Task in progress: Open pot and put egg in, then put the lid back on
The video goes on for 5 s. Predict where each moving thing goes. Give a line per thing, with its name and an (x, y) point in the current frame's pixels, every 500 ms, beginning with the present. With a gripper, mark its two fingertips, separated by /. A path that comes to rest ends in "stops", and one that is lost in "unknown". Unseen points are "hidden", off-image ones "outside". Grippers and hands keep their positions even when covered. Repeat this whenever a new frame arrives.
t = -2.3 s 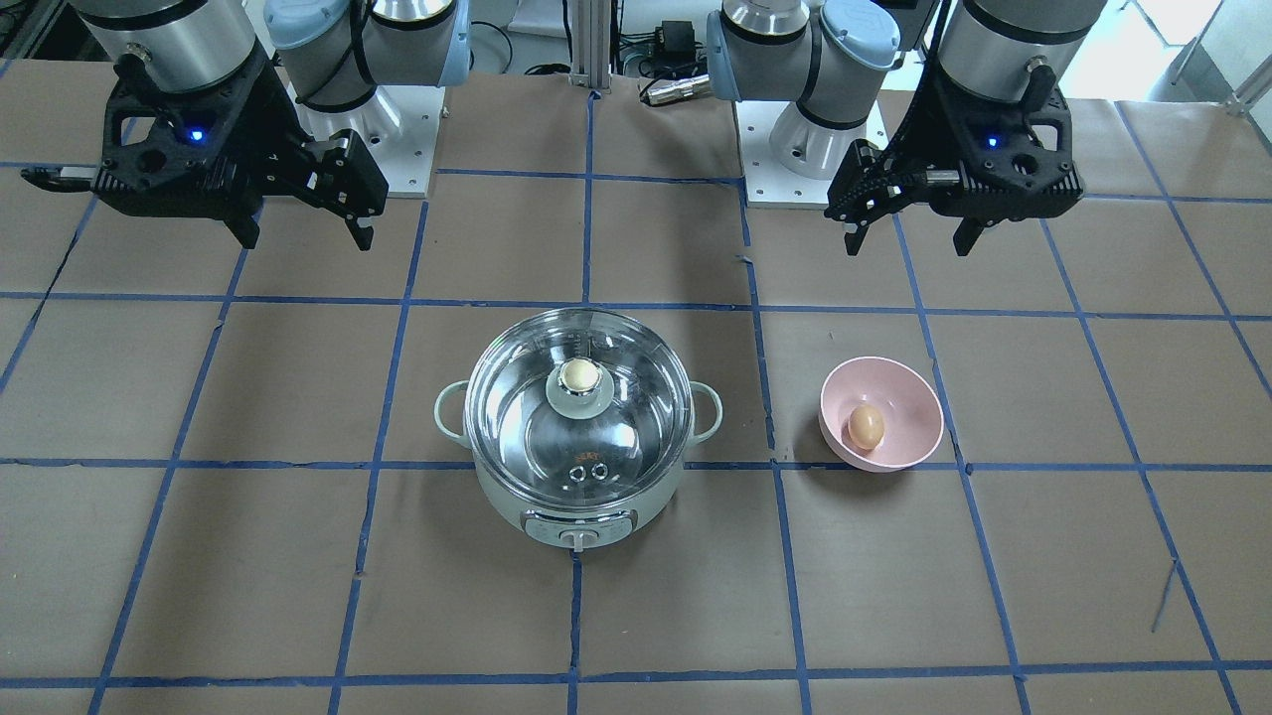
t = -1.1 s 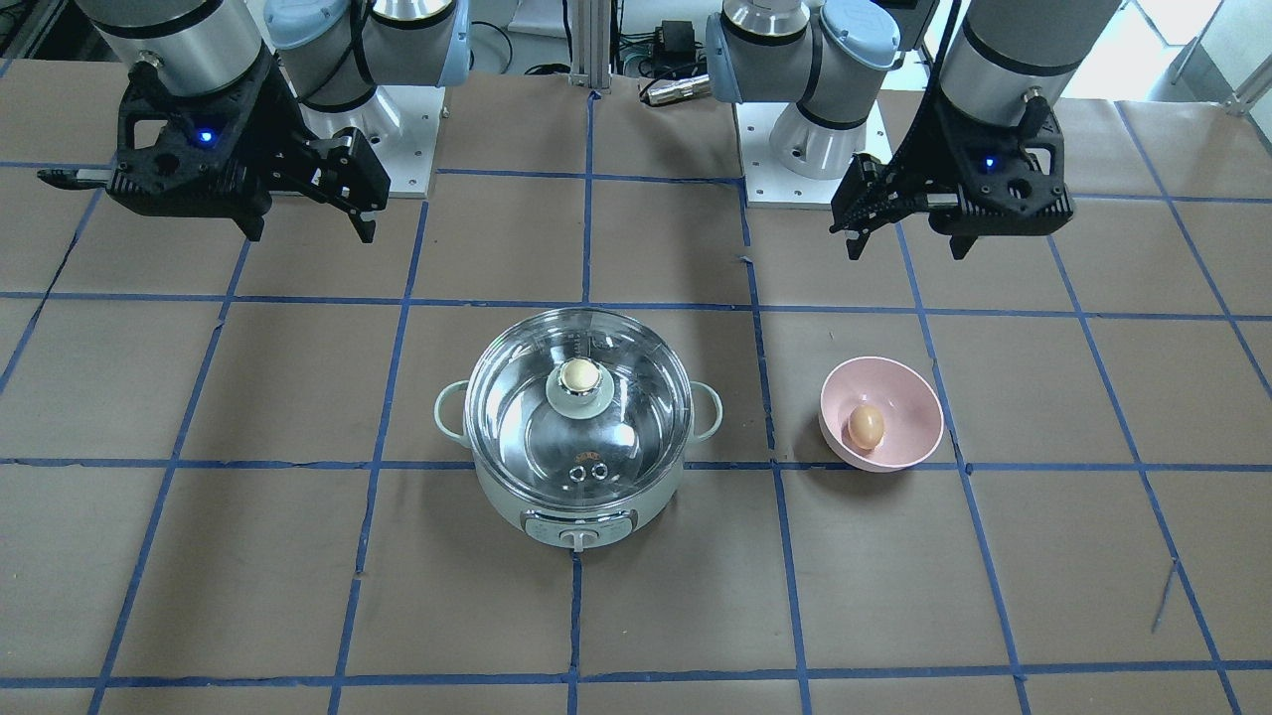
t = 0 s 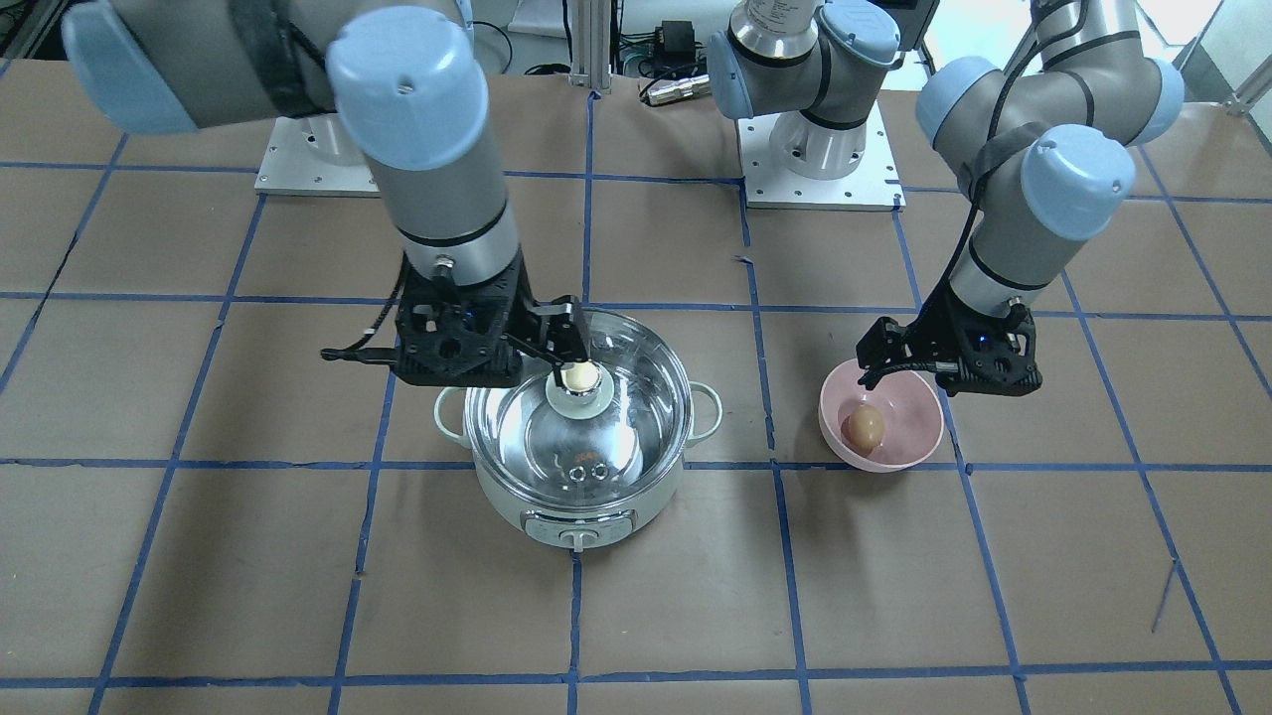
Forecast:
glass pot lid with knob: (578, 405) (578, 405) (578, 405) (577, 405) (577, 405) (549, 380) (466, 338) (366, 303) (301, 279) stops
robot's left gripper: (934, 397)/(862, 392) (924, 395)/(854, 391) (926, 399)/(856, 395) (917, 407)/(849, 405) (907, 407)/(838, 410) (904, 409)/(838, 411) (899, 419)/(835, 421) (898, 424)/(835, 426) (892, 425)/(838, 427) (879, 426)/(846, 427) (881, 427)/(848, 429)
robot's right gripper: (598, 386)/(507, 382) (627, 387)/(544, 384) (622, 394)/(546, 391) (612, 395)/(554, 393) (605, 394)/(559, 393) (589, 363)/(539, 361) (427, 290)/(370, 283) (324, 263)/(265, 258) (317, 249)/(259, 245) stops

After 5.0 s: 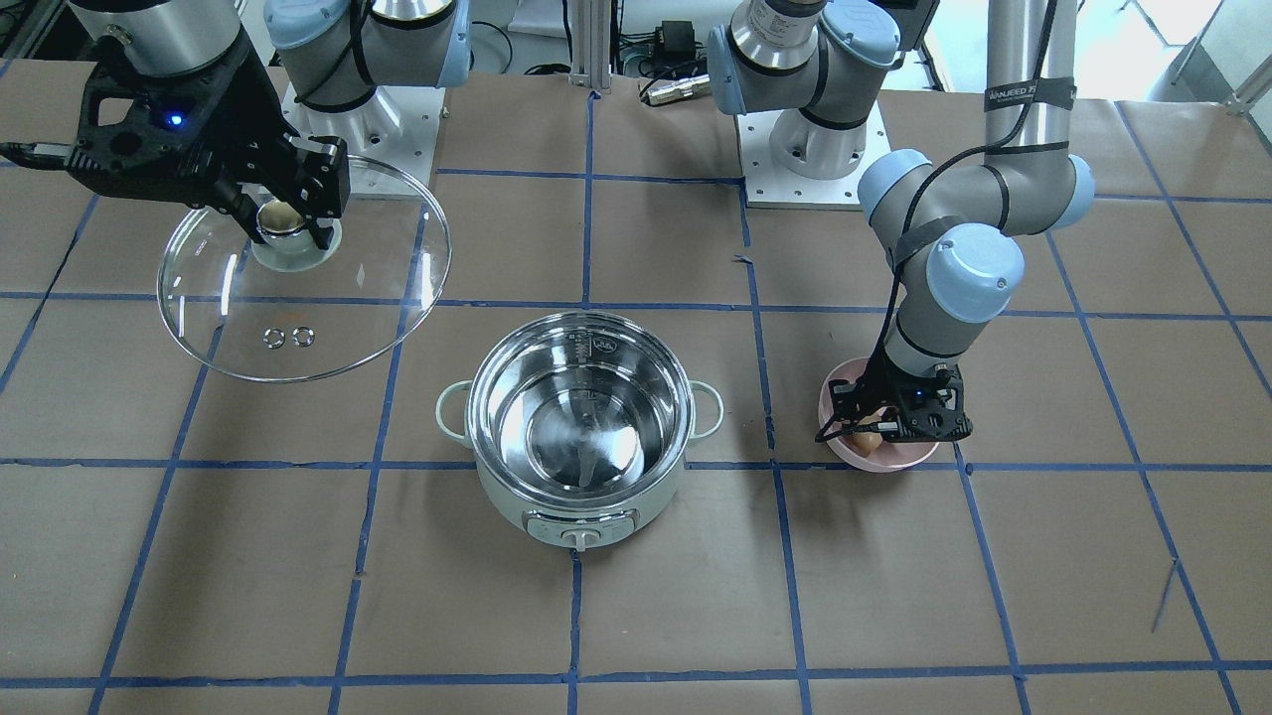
glass pot lid with knob: (304, 270) (304, 271) (304, 272) (304, 272) (304, 272) (304, 272) (304, 272) (312, 276) (351, 298) (389, 320) (433, 343)
brown egg: (867, 431) (829, 428) (791, 425) (750, 424) (694, 429) (638, 434) (635, 437) (639, 440) (642, 444) (645, 449) (648, 453)
robot's left gripper: (881, 427)/(847, 429) (897, 429)/(862, 430) (882, 428)/(843, 428) (751, 411)/(709, 409) (660, 407)/(618, 402) (652, 433)/(612, 430) (657, 434)/(618, 431) (660, 435)/(618, 432) (688, 416)/(604, 409) (798, 365)/(706, 366) (949, 249)/(853, 256)
robot's right gripper: (321, 244)/(263, 240) (321, 245)/(263, 241) (320, 245)/(261, 241) (320, 246)/(262, 242) (321, 247)/(263, 243) (321, 246)/(263, 242) (321, 246)/(263, 242) (322, 246)/(264, 242) (323, 246)/(265, 242) (347, 260)/(288, 258) (521, 365)/(467, 366)

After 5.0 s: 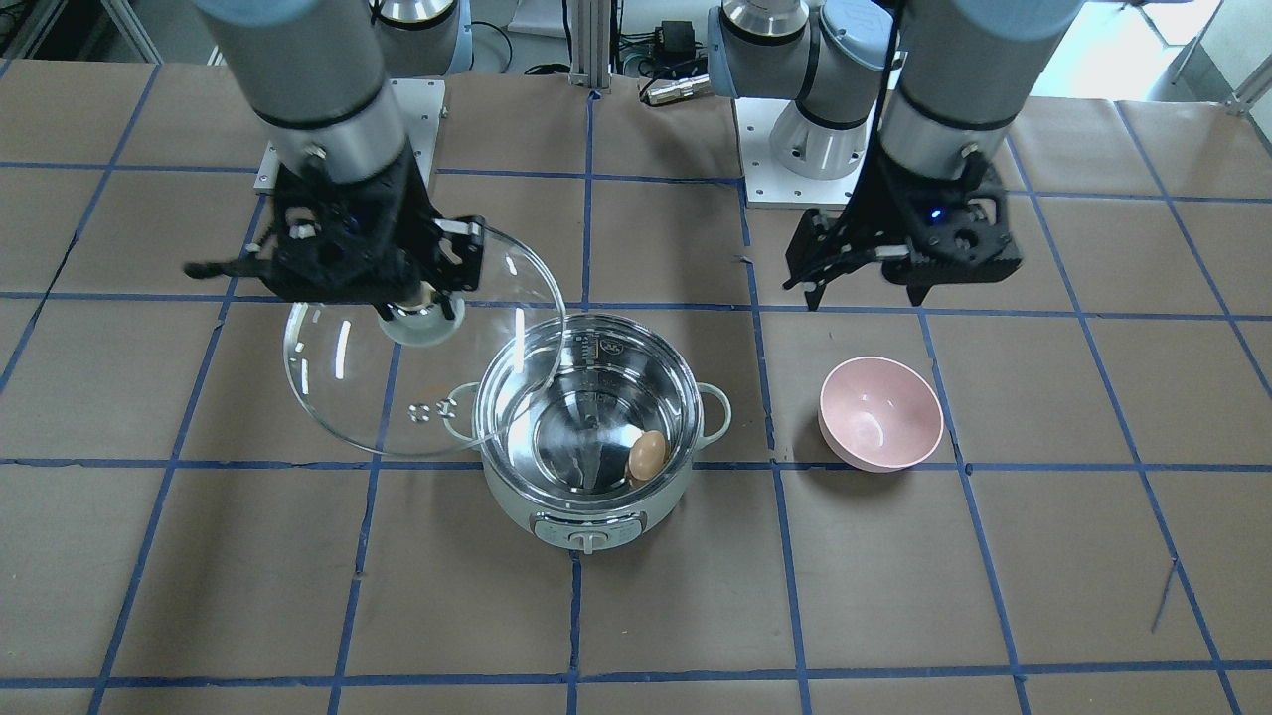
glass pot lid with knob: (425, 340) (523, 379) (592, 408) stops
robot's left gripper: (943, 257)/(848, 263) (955, 229)/(857, 235) (954, 233)/(854, 238) (962, 219)/(864, 224) stops
robot's right gripper: (509, 357)/(454, 358) (605, 388)/(556, 387) (619, 393)/(572, 391) (620, 404)/(573, 403) (616, 402)/(570, 401) stops

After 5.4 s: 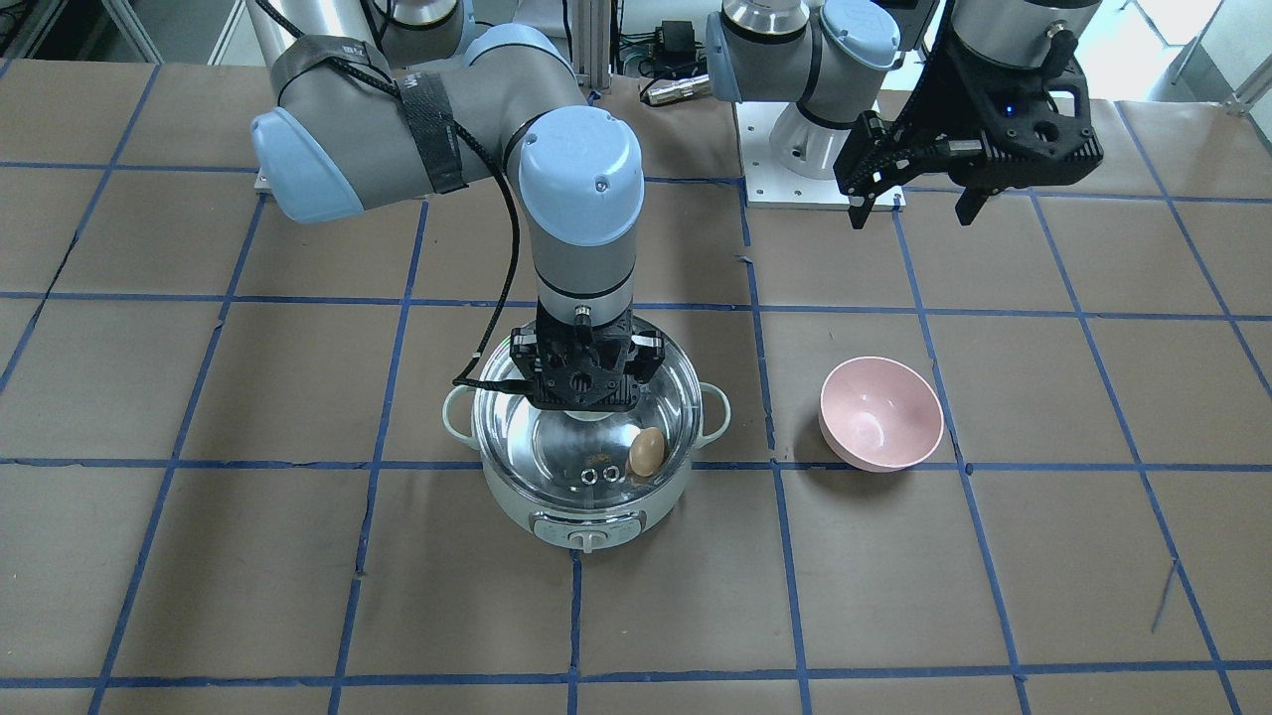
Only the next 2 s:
robot's right gripper: (611, 396)/(565, 395) (609, 397)/(563, 396) (621, 391)/(542, 388) (539, 319)/(443, 313) (387, 230)/(279, 225)

